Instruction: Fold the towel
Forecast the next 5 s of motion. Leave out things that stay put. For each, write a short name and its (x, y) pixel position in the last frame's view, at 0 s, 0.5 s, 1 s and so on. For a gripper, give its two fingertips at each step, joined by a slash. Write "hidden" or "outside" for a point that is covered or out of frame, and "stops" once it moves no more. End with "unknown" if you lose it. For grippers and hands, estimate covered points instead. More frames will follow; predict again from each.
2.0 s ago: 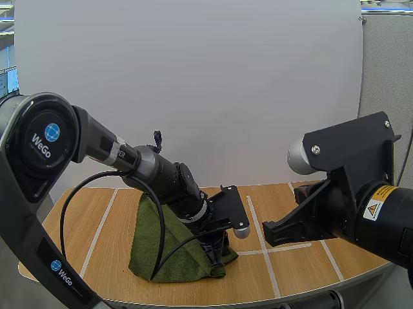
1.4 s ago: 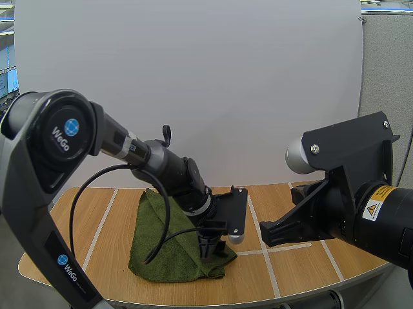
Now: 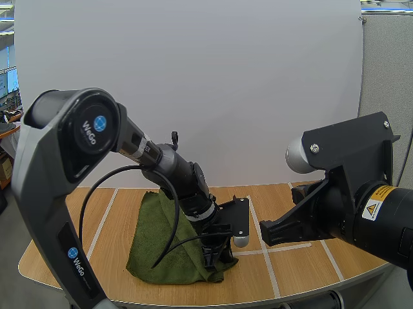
green towel: (176, 243) (173, 242) (169, 241) (166, 239) (161, 237) (158, 238) stops
robot's left gripper: (227, 261)/(227, 262) (207, 248)/(207, 249) (177, 247)/(177, 247) (170, 219)/(170, 220) (157, 210)/(158, 211) (139, 226)/(139, 226) (146, 222)/(146, 223) (147, 218)/(147, 219) (146, 215)/(146, 215) (146, 213)/(146, 213) (145, 212)/(145, 212)
robot's right gripper: (293, 196)/(293, 196) (296, 196)/(296, 196) (296, 196)/(296, 196) (293, 196)/(293, 196) (292, 196)/(292, 196) (286, 196)/(286, 196) (245, 192)/(245, 192) (218, 187)/(218, 187) (197, 186)/(197, 186) (192, 200)/(192, 200) (192, 205)/(192, 205)

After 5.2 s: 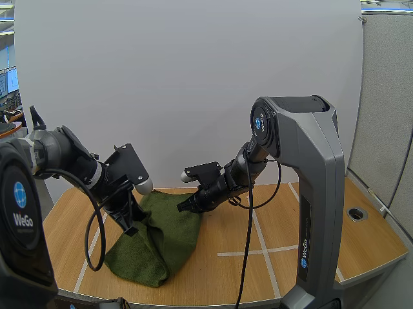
robot's left gripper: (142, 214)/(142, 214) (128, 227)/(128, 228) (119, 245)/(119, 246) (113, 246)/(114, 247) (107, 245)/(111, 257) (97, 229)/(106, 249) (98, 229)/(109, 247) (99, 223)/(110, 242) (105, 185)/(120, 201) stops
robot's right gripper: (192, 210)/(192, 210) (192, 210)/(192, 210) (192, 210)/(192, 210) (192, 210)/(192, 210) (192, 210)/(192, 210) (192, 210)/(192, 210) (192, 208)/(192, 208) (187, 184)/(187, 184) (181, 218)/(181, 218) (156, 249)/(156, 249) (156, 252)/(156, 252)

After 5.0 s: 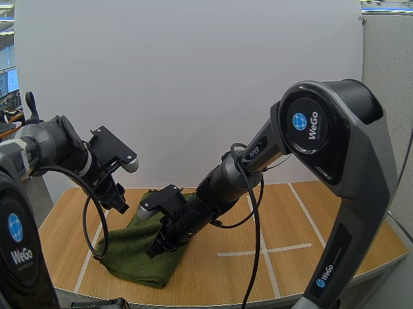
green towel: (151, 239) (151, 239) (165, 244) (183, 249) (191, 252) (191, 252) (191, 252) (191, 252) (191, 251) stops
robot's left gripper: (107, 186)/(123, 201) (112, 186)/(128, 201) (113, 187)/(129, 201) (121, 189)/(138, 201) (133, 202)/(148, 208) (145, 204)/(159, 209) (147, 209)/(161, 213) (152, 211)/(161, 214) (156, 214)/(161, 215) (161, 197)/(161, 197) (159, 198)/(163, 199)
robot's right gripper: (156, 252)/(156, 252) (159, 262)/(159, 262) (189, 264)/(189, 264) (212, 269)/(212, 269) stops

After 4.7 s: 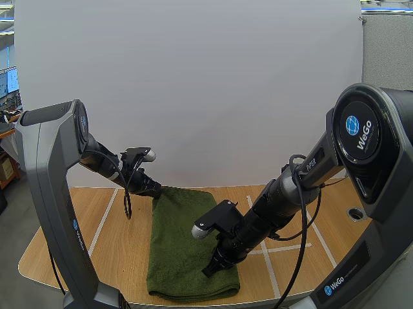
robot's left gripper: (161, 195)/(161, 195) (157, 198)/(165, 199) (156, 183)/(171, 185) (160, 194)/(168, 197) (167, 222)/(167, 222) (169, 238)/(169, 238) stops
robot's right gripper: (215, 269)/(215, 269) (215, 269)/(215, 269) (215, 252)/(215, 252) (222, 245)/(222, 245) (224, 233)/(224, 233) (209, 201)/(209, 201) (208, 191)/(208, 191) (210, 197)/(224, 194) (205, 201)/(220, 199) (199, 203)/(209, 204) (205, 202)/(206, 202)

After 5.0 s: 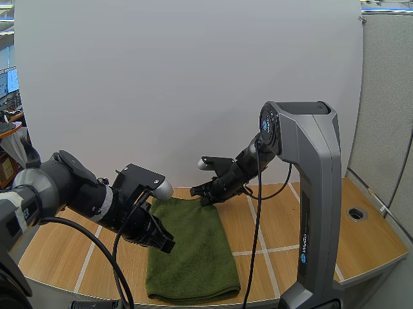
green towel: (190, 252) (214, 237) (236, 241) (236, 242) (237, 243) (237, 243) (237, 243) (235, 241) (232, 238) stops
robot's left gripper: (167, 238)/(167, 238) (167, 238)/(167, 238) (165, 237)/(168, 239) (160, 251)/(179, 254) (161, 253)/(178, 251) (160, 255)/(177, 253) (175, 256)/(191, 255) (182, 249)/(182, 249) (179, 232)/(179, 232) (178, 232)/(184, 232) (174, 240)/(191, 238)
robot's right gripper: (205, 202)/(206, 202) (244, 187)/(245, 187) (292, 208)/(293, 208) (294, 215)/(295, 215) (293, 215)/(294, 215) (292, 215)/(293, 215) (292, 215)/(293, 215) (291, 215)/(292, 215) (289, 221)/(290, 221) stops

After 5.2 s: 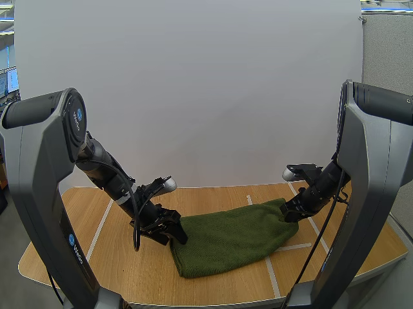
green towel: (230, 239) (231, 239) (231, 238) (231, 236) (229, 234) (219, 230) (208, 226) (212, 231) (217, 235) stops
robot's left gripper: (165, 242)/(183, 241) (166, 247)/(184, 245) (183, 249)/(201, 246) (191, 246)/(205, 246) (192, 240)/(194, 241) (171, 216)/(173, 216) (169, 218)/(171, 218) (163, 218)/(180, 220) (157, 175)/(176, 179) (167, 211)/(168, 211) (167, 218)/(167, 218)
robot's right gripper: (290, 224)/(291, 223) (289, 223)/(290, 223) (289, 223)/(290, 222) (289, 222)/(290, 222) (289, 222)/(290, 222) (275, 222)/(276, 222) (270, 222)/(271, 222) (264, 222)/(278, 223) (268, 194)/(289, 192) (275, 188)/(275, 188) (263, 207)/(263, 207)

